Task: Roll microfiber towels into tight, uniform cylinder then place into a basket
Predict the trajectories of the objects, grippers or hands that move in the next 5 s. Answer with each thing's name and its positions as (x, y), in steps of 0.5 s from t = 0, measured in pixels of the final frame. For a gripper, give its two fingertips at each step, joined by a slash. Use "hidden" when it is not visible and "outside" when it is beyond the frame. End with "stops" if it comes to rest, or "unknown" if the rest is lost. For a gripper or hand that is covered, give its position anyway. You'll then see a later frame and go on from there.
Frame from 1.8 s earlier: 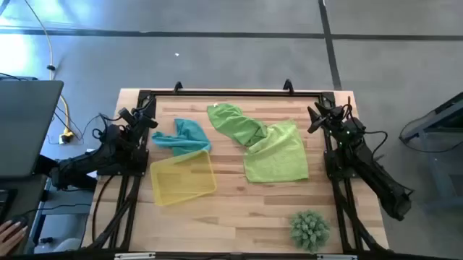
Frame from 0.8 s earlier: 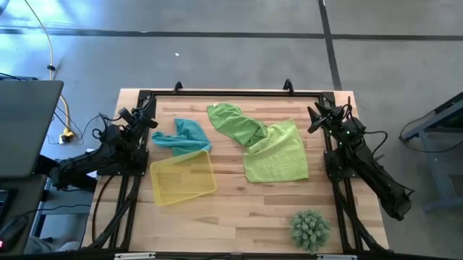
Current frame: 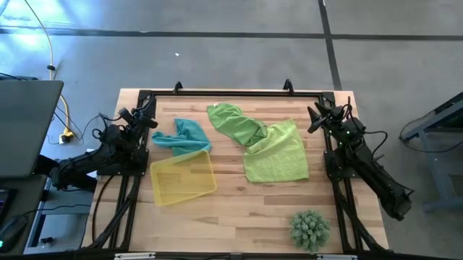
robot's left gripper: (156, 98)/(157, 99) (156, 98)/(157, 99) (156, 98)/(157, 99) (156, 98)/(157, 99) (156, 98)/(157, 99) (156, 98)/(157, 99) (160, 101)/(160, 102) (153, 118)/(153, 120) (180, 117)/(180, 120) (218, 133)/(218, 137) (220, 165)/(218, 171)

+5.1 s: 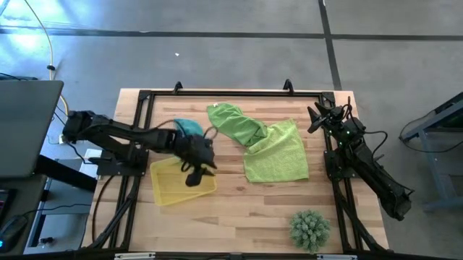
yellow plastic basket: (183, 178) (183, 178) (183, 178) (186, 181) (179, 184) (168, 188) (165, 199) (166, 206) stops
robot's left gripper: (216, 170)/(214, 176) (194, 181)/(194, 187) (188, 194)/(188, 200) (185, 199)/(185, 204) (176, 206)/(176, 206) (177, 208)/(178, 208) (180, 210)/(181, 210) (190, 210)/(191, 210) (192, 210)/(195, 210) (190, 211)/(196, 211) (199, 194)/(204, 195)

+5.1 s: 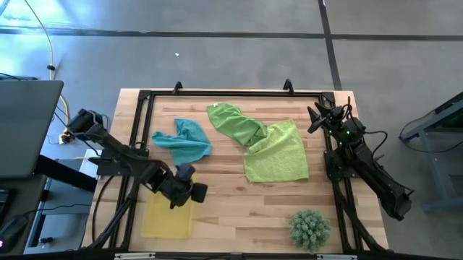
blue microfiber towel: (185, 141) (185, 141) (185, 141) (185, 141) (187, 143) (204, 153) (222, 162) (239, 172) (239, 175) (238, 177) (238, 178)
robot's left gripper: (200, 189)/(205, 191) (205, 157)/(209, 163) (205, 148)/(207, 155) (204, 148)/(205, 154) (208, 151)/(208, 151) (231, 147)/(231, 147) (242, 156)/(242, 156) (240, 172)/(240, 172) (239, 178)/(239, 178) (240, 173)/(240, 173) (239, 171)/(239, 171)
robot's right gripper: (308, 107)/(314, 104) (308, 107)/(314, 104) (308, 107)/(314, 104) (308, 107)/(314, 104) (308, 107)/(314, 104) (308, 107)/(314, 104) (308, 107)/(314, 104) (306, 108)/(309, 107) (304, 113)/(305, 109) (310, 110)/(311, 104) (298, 114)/(300, 108)

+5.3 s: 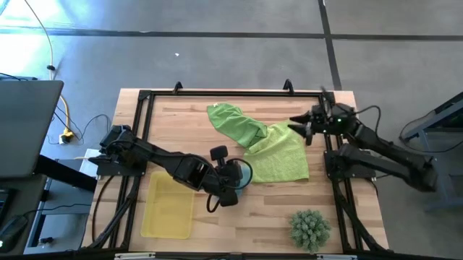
green microfiber towel: (236, 124) (236, 124) (236, 124) (236, 124) (236, 123) (236, 122) (236, 121) (236, 121) (236, 121) (251, 117) (269, 114)
light lime microfiber towel: (277, 155) (277, 155) (277, 155) (277, 155) (280, 144) (283, 130) (284, 125) (283, 125) (283, 124) (294, 123) (307, 123)
robot's left gripper: (239, 173)/(239, 173) (238, 177)/(238, 177) (236, 180)/(236, 180) stops
robot's right gripper: (286, 126)/(288, 120) (275, 153)/(276, 145) (269, 161)/(270, 153) (270, 162)/(271, 154) (283, 148)/(285, 140) (298, 132)/(302, 125) (285, 119)/(292, 113) (257, 125)/(263, 118) (254, 129)/(258, 123) (274, 129)/(279, 122) (291, 122)/(297, 117)

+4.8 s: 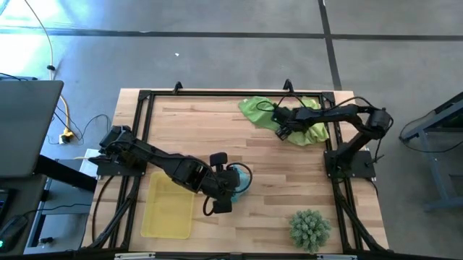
blue microfiber towel: (236, 183) (237, 182) (236, 179) (236, 176) (235, 173) (238, 171) (241, 169) (243, 168) stops
robot's left gripper: (235, 182)/(235, 182) (236, 179)/(236, 179) (237, 156)/(237, 156) (235, 151)/(235, 151) (239, 148)/(239, 148) (235, 153)/(235, 153) (236, 162)/(236, 162) (240, 167)/(240, 167) (240, 168)/(240, 168) (244, 170)/(244, 170) (243, 171)/(243, 171)
robot's right gripper: (288, 126)/(294, 121) (288, 117)/(295, 112) (261, 137)/(265, 129) (254, 156)/(257, 148) (243, 166)/(245, 157) (250, 147)/(254, 139) (244, 163)/(246, 153) (246, 159)/(250, 150) (244, 171)/(247, 161) (245, 165)/(248, 156) (249, 163)/(252, 155)

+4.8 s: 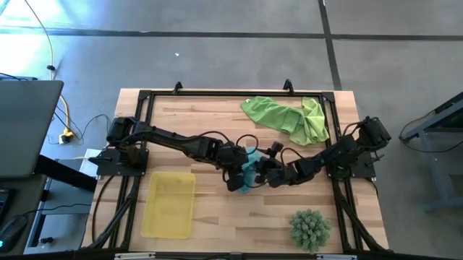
blue microfiber towel: (245, 170) (245, 170) (245, 170) (245, 170) (245, 170) (246, 170) (255, 169) (258, 170) stops
robot's left gripper: (243, 171)/(243, 171) (243, 171)/(243, 171) (243, 170)/(243, 170) (243, 170)/(243, 170) (244, 168)/(244, 169) (243, 162)/(244, 167) (246, 168)/(246, 173) (253, 168)/(253, 173) (260, 172)/(260, 177) (257, 183)/(256, 189) (262, 171)/(261, 177)
robot's right gripper: (251, 157)/(255, 149) (249, 170)/(251, 160) (252, 167)/(253, 162) (253, 168)/(254, 164) (254, 165)/(254, 165) (261, 159)/(261, 159) (269, 150)/(269, 150) (274, 166)/(274, 166) (269, 162)/(269, 162) (270, 150)/(270, 150) (269, 159)/(269, 159)

